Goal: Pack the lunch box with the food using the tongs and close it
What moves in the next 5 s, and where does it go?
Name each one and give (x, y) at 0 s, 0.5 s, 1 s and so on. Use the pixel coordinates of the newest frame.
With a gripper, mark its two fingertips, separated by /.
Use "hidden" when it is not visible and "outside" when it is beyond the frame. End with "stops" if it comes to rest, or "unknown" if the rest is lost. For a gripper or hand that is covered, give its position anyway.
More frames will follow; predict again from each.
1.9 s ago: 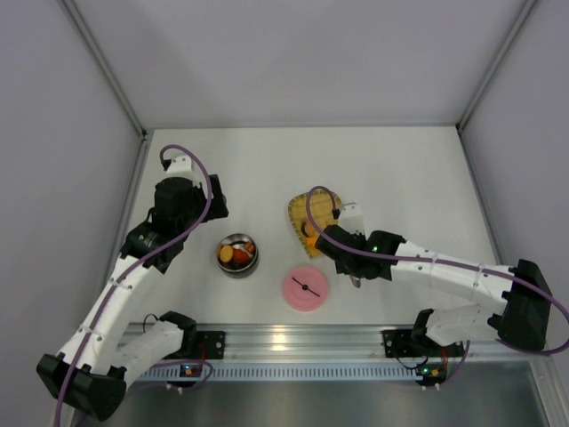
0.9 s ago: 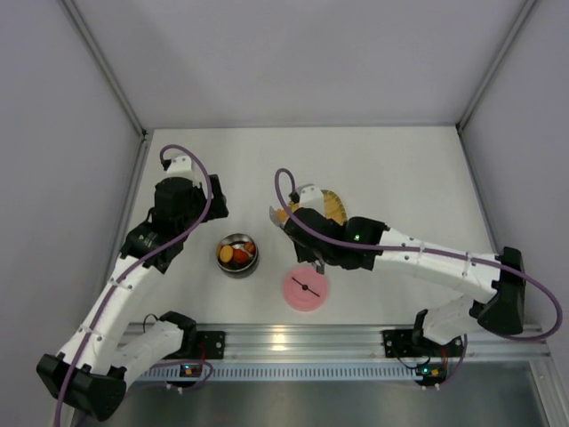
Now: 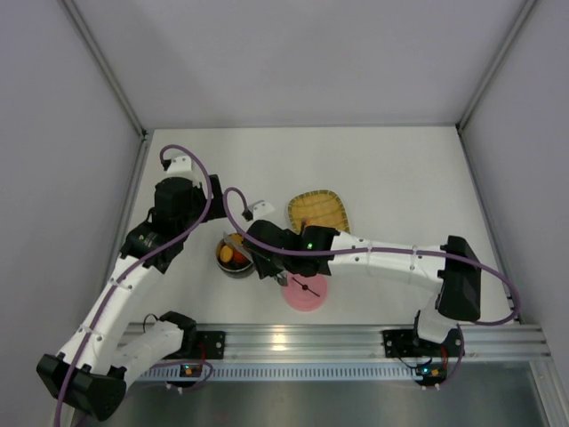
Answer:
metal tongs: (257, 257) (256, 256) (266, 252) (305, 247) (334, 262) (336, 264) (338, 270) (338, 270) (337, 267) (325, 256) (290, 256)
orange fish-shaped food piece: hidden hidden hidden hidden (317, 242) (317, 242) (316, 242) (316, 241) (316, 237) (304, 225) (263, 229)
right gripper: (259, 270)/(271, 258) (258, 271)/(272, 257) (266, 269)/(283, 255) (302, 266)/(323, 255) (331, 278)/(350, 267) (332, 280)/(352, 269) (334, 285)/(354, 274) (335, 285)/(352, 274) (336, 281)/(351, 271) (326, 271)/(341, 261) (291, 270)/(306, 258)

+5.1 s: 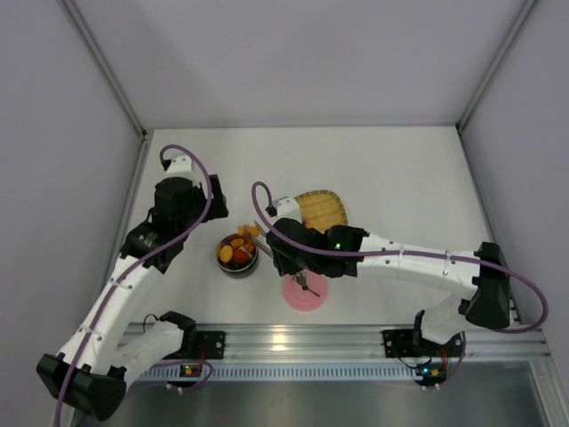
metal tongs: (278, 257) (265, 260) (265, 261) (265, 259) (265, 258) (266, 261) (283, 246) (304, 239) (321, 244) (325, 247) (327, 251)
orange fish-shaped food piece: (249, 231) (238, 239) (237, 239) (243, 240) (244, 243) (244, 248) stops
right gripper: (279, 270)/(293, 259) (267, 272)/(280, 261) (266, 273)/(279, 262) (265, 273)/(281, 260) (264, 273)/(281, 259) (265, 277)/(282, 264) (281, 264)/(300, 252) (300, 256)/(320, 246) (315, 257)/(336, 250) (320, 260)/(340, 252) (324, 262)/(341, 255)

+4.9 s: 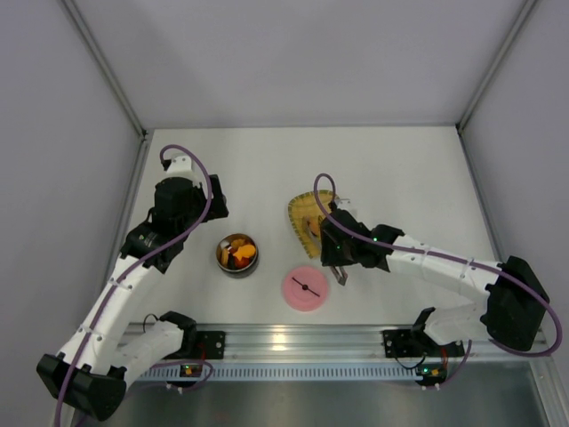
metal tongs: (327, 251) (326, 251) (326, 247) (326, 239) (291, 247) (261, 267) (254, 270) (254, 269) (255, 267) (275, 248) (362, 195)
dark-edged salmon slice: (314, 228) (315, 227) (316, 227) (315, 218) (272, 226) (238, 249) (231, 254) (232, 255) (231, 257) stops
right gripper: (324, 262)/(341, 254) (324, 262)/(339, 255) (325, 258)/(340, 251) (325, 250)/(340, 243) (292, 260)/(305, 248) (265, 280)/(277, 266) (257, 282)/(269, 269) (256, 282)/(269, 268) (256, 281)/(272, 266) (274, 264)/(291, 251) (354, 209)/(375, 207)

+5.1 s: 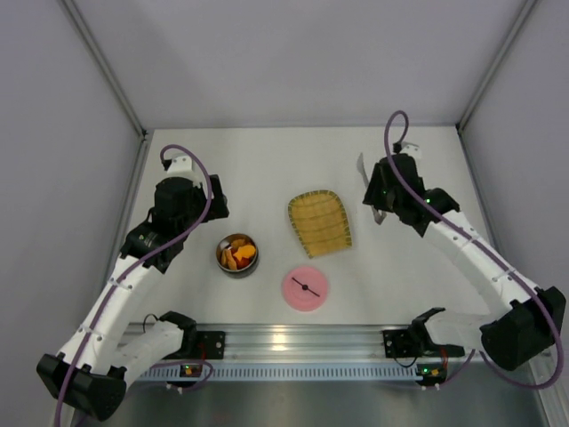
metal tongs: (375, 187) (385, 160) (371, 160) (364, 172) (364, 178) stops
round pink lid: (305, 287) (305, 287) (305, 287) (305, 287) (305, 287) (305, 287) (305, 287) (305, 287) (305, 287) (298, 282) (247, 248)
left gripper: (214, 177)/(225, 212) (215, 177)/(226, 212) (215, 177)/(226, 212) (215, 177)/(226, 212) (215, 177)/(226, 212) (215, 177)/(226, 212) (215, 177)/(226, 212) (215, 177)/(226, 212) (214, 177)/(225, 211) (201, 174)/(217, 208) (166, 171)/(196, 200)
right gripper: (365, 201)/(387, 201) (369, 174)/(394, 179) (357, 171)/(382, 174) (351, 180)/(379, 181) (352, 182)/(386, 184) (355, 185)/(391, 187) (324, 261)/(348, 253) (309, 290)/(322, 281) (301, 296)/(311, 282) (296, 287)/(302, 279) (250, 254)/(255, 246)

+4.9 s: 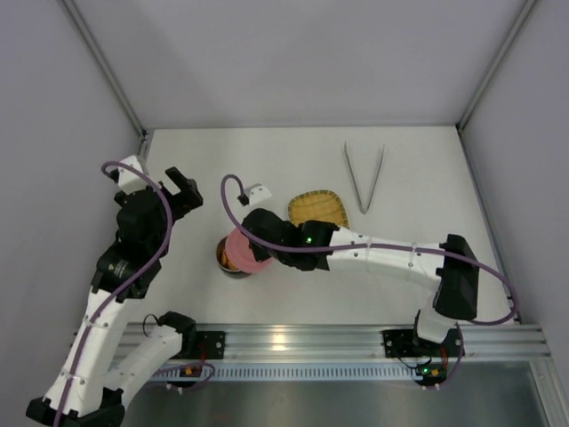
round pink lid: (249, 249) (234, 243) (233, 243) (235, 247) (235, 252) stops
left gripper: (171, 170)/(199, 199) (133, 178)/(171, 202) (120, 181)/(164, 203) (119, 181)/(164, 203) (119, 181)/(164, 203) (119, 181)/(164, 203) (119, 181)/(164, 203) (120, 181)/(164, 203) (123, 181)/(166, 203) (144, 168)/(181, 194) (175, 149)/(205, 181)
right gripper: (252, 254)/(258, 246) (232, 247)/(238, 239) (230, 246)/(237, 238) (232, 250)/(238, 242) (231, 253)/(237, 246) (231, 253)/(237, 246) (230, 253)/(237, 246) (229, 254)/(238, 241) (225, 256)/(241, 228) (278, 230)/(298, 219) (339, 201)/(365, 207)

